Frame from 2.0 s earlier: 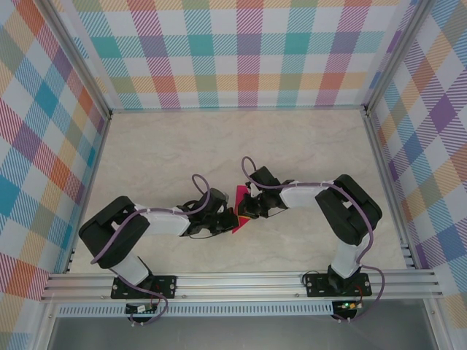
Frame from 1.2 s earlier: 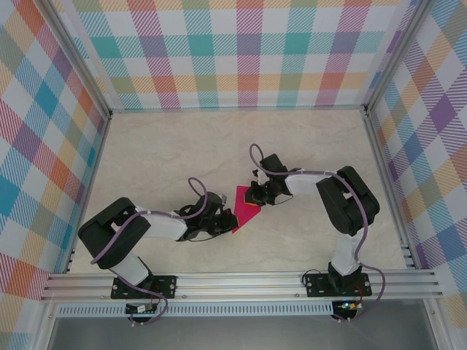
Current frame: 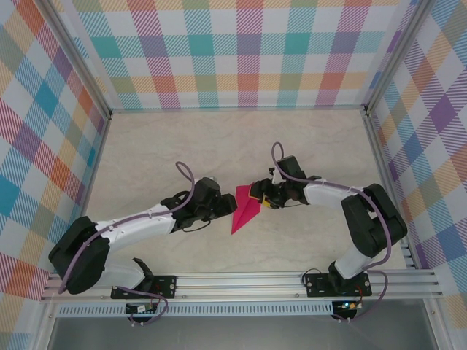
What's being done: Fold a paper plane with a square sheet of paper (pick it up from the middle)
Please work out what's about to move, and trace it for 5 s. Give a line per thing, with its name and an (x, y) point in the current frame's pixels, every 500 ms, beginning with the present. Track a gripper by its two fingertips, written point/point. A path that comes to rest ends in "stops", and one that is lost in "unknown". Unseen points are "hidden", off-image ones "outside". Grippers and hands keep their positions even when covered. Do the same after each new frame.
folded red paper: (246, 205) (246, 205) (244, 205) (239, 196) (231, 174) (228, 174) (226, 178) (219, 185) (212, 192) (222, 191) (222, 191)
robot's left gripper: (220, 208)/(233, 204) (202, 212)/(222, 204) (200, 211)/(219, 201) (206, 208)/(221, 194) (219, 192)/(226, 180) (222, 183)/(224, 179) (213, 180)/(214, 180) (195, 181)/(197, 181) (210, 195)/(220, 196) (187, 194)/(207, 186) (172, 211)/(191, 199)
robot's right gripper: (250, 195)/(259, 201) (244, 199)/(251, 204) (239, 199)/(243, 202) (236, 189)/(236, 190) (229, 166)/(230, 166) (228, 167)/(229, 168) (235, 170)/(245, 176) (262, 184)/(280, 191) (272, 187)/(291, 196) (237, 191)/(249, 193) (208, 199)/(217, 200)

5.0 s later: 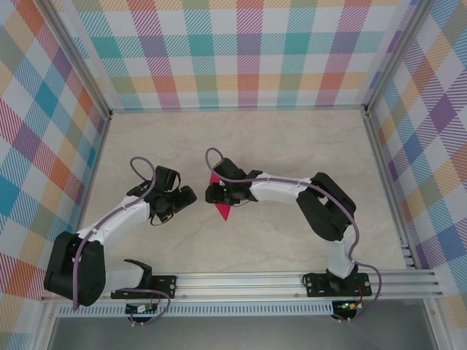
folded red paper: (222, 191) (227, 193) (231, 196) (235, 197) stops
robot's left gripper: (172, 211)/(191, 199) (176, 209)/(194, 197) (189, 207)/(206, 194) (207, 207)/(222, 196) (218, 207)/(229, 199) (223, 204)/(231, 198) (224, 204)/(231, 199) (225, 204)/(230, 200) (230, 202)/(230, 202) (234, 197)/(234, 197) (236, 196)/(236, 196)
robot's right gripper: (208, 199)/(217, 199) (220, 208)/(228, 206) (228, 199)/(237, 200) (234, 201)/(242, 203) (240, 203)/(246, 206) (240, 203)/(246, 206) (240, 203)/(246, 206) (240, 203)/(246, 206) (243, 199)/(255, 201) (249, 204)/(262, 197) (240, 212)/(249, 204)

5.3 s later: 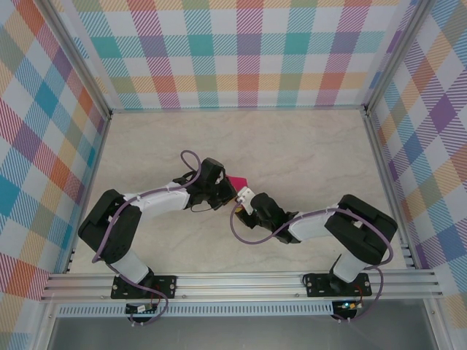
robot's left gripper: (236, 196)/(236, 196) (235, 197)/(235, 197) (227, 197)/(232, 192) (212, 196)/(222, 188) (213, 204)/(222, 197) (218, 200)/(225, 195) (220, 201)/(226, 196) (220, 199)/(226, 195) (227, 196)/(233, 193) (228, 197)/(233, 193) (227, 199)/(231, 196)
robot's right gripper: (238, 209)/(244, 203) (238, 206)/(242, 202) (241, 203)/(241, 203) (240, 200)/(241, 200) (236, 201)/(236, 201) (239, 204)/(239, 204) stops

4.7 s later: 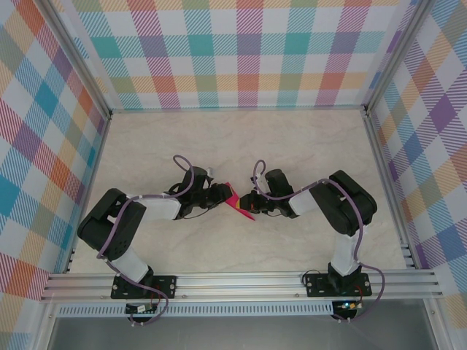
robot's right gripper: (237, 206)/(237, 206) (237, 206)/(237, 206) (237, 206)/(237, 206) (237, 206)/(237, 206) (237, 206)/(237, 206) (237, 206)/(237, 206) (243, 212)/(245, 213) (244, 214)/(244, 214) (247, 215)/(248, 216) (247, 216)/(249, 216) (250, 218)/(251, 218)

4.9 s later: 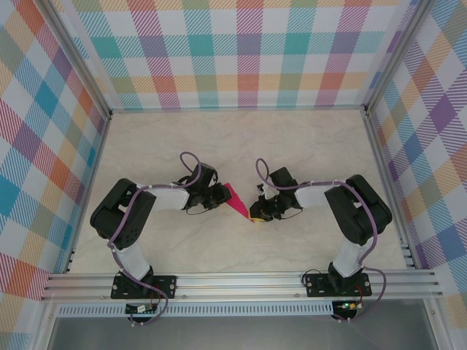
robot's right gripper: (250, 218)/(251, 218) (251, 218)/(253, 219) (256, 218)/(259, 219) (236, 208)/(239, 208) (240, 214)/(242, 214) (242, 214)/(244, 214) (247, 216)/(248, 216) (252, 220)/(253, 220) (240, 209)/(241, 209) (244, 218)/(244, 218) (249, 221)/(249, 221)

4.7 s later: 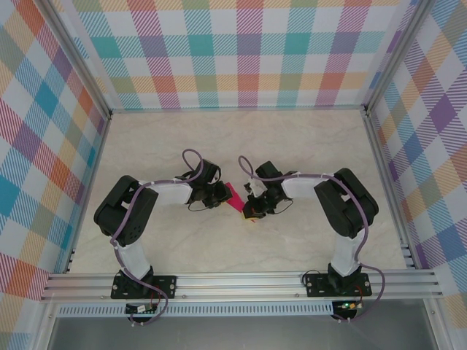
robot's left gripper: (226, 200)/(230, 198) (226, 199)/(230, 198) (226, 200)/(230, 198) (228, 198)/(231, 197) (235, 204)/(240, 203) (238, 207)/(242, 205) (234, 203)/(237, 202) (222, 195)/(225, 193) (212, 188)/(215, 186) (213, 181)/(217, 179) (237, 203)/(240, 203)
robot's right gripper: (245, 218)/(245, 218) (252, 223)/(252, 223) (245, 209)/(245, 209) (247, 215)/(247, 215) stops

